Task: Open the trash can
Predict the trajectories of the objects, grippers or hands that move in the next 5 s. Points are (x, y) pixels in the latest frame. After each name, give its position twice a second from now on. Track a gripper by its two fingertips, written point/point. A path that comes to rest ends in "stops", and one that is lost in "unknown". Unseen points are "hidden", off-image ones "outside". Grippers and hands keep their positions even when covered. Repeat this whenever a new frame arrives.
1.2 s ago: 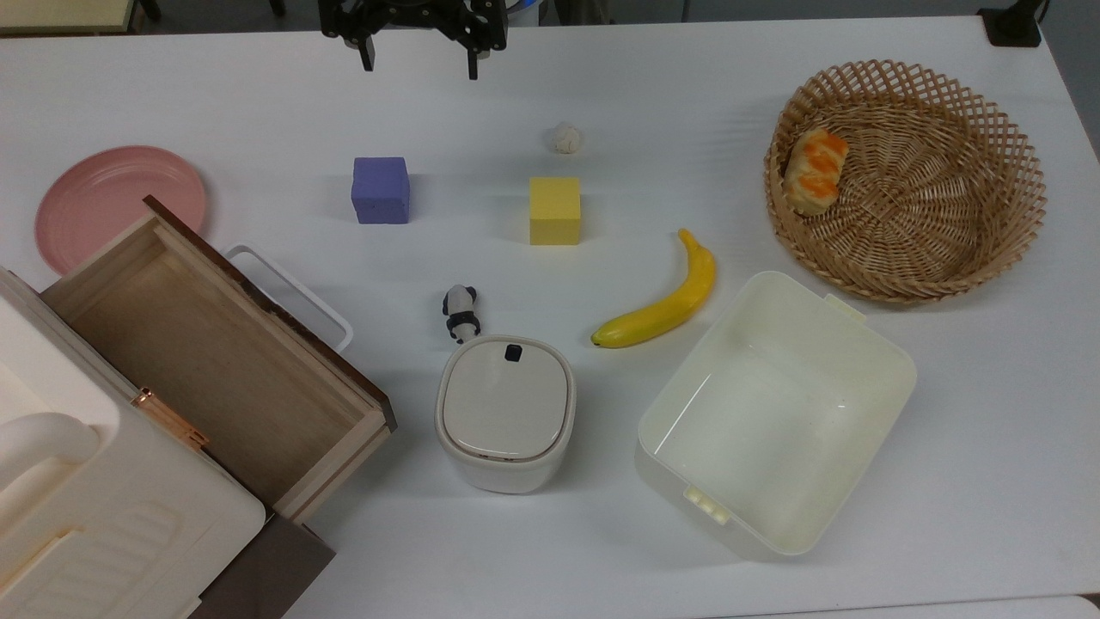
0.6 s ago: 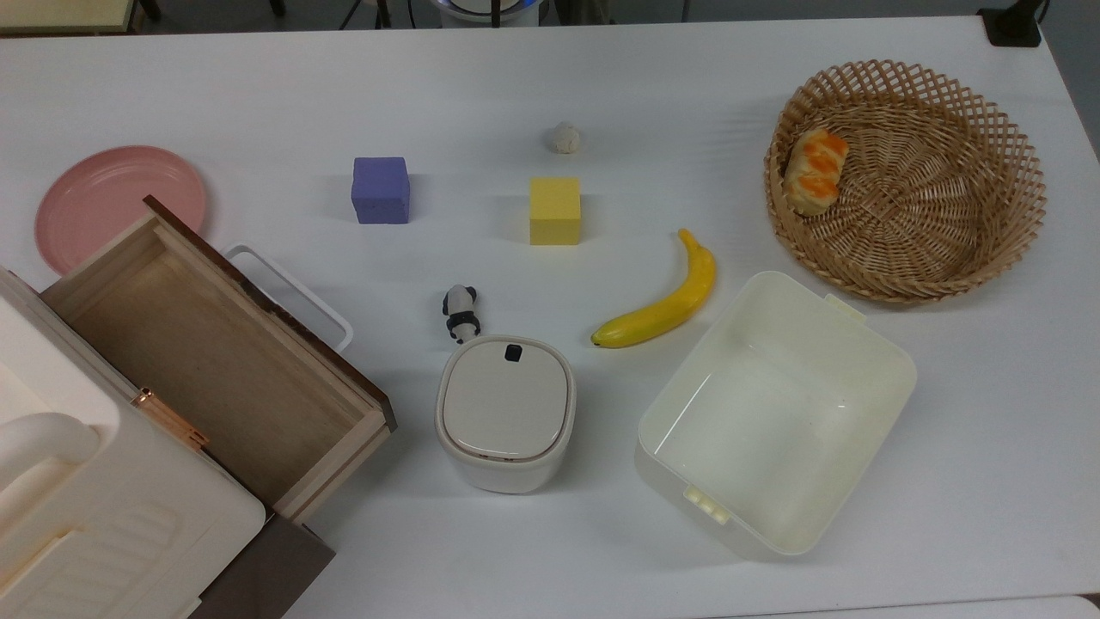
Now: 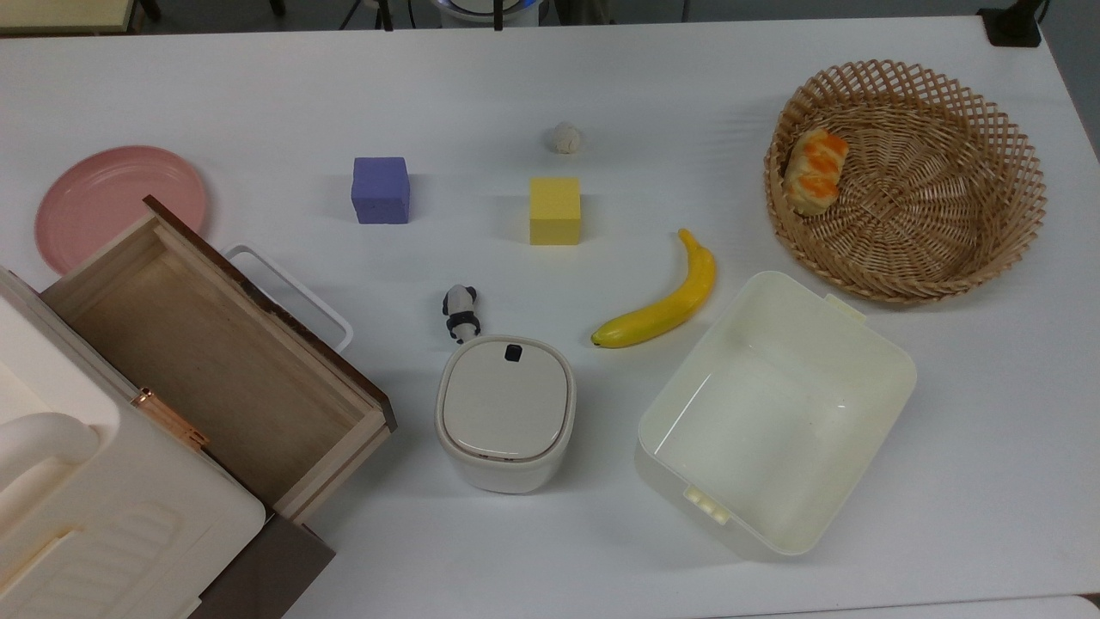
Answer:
black robot gripper: (388, 29)/(498, 29) (370, 43)/(481, 45) (360, 88)/(473, 90) (369, 138)/(472, 139) (412, 204)/(468, 204) (504, 308)/(513, 308) (519, 356)/(526, 356) (518, 357)/(526, 357) (518, 369)/(527, 369) (511, 343)/(521, 343) (477, 211)/(521, 209)

